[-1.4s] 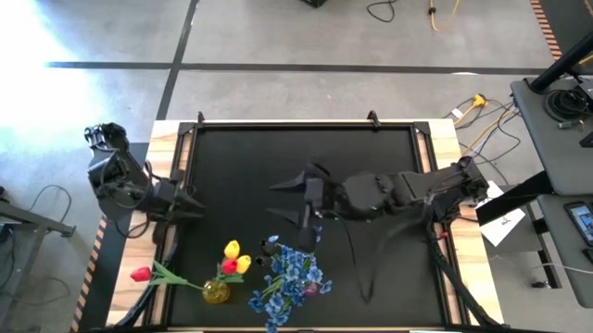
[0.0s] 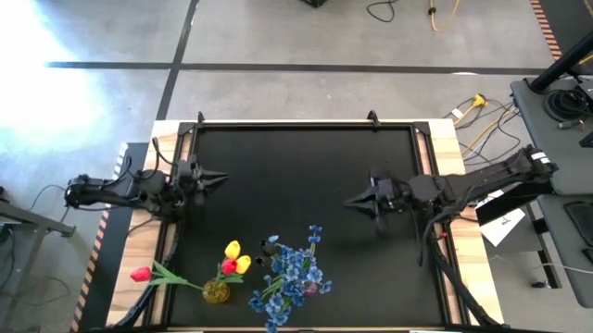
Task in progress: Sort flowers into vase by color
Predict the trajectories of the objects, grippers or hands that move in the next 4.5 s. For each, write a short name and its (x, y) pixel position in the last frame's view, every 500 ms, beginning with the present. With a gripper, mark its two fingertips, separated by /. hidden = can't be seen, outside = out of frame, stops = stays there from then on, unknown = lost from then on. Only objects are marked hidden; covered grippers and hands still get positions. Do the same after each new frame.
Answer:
left gripper: (229, 174)/(229, 178) (227, 172)/(227, 175) (225, 169)/(225, 173) (233, 187)/(233, 190) (237, 197)/(237, 201) stops
right gripper: (343, 203)/(343, 205) (355, 198)/(355, 201) (367, 194)/(367, 197) (365, 196)/(365, 200) (364, 199)/(364, 202) (364, 199)/(364, 202) (372, 195)/(372, 198) (383, 191)/(383, 194) stops

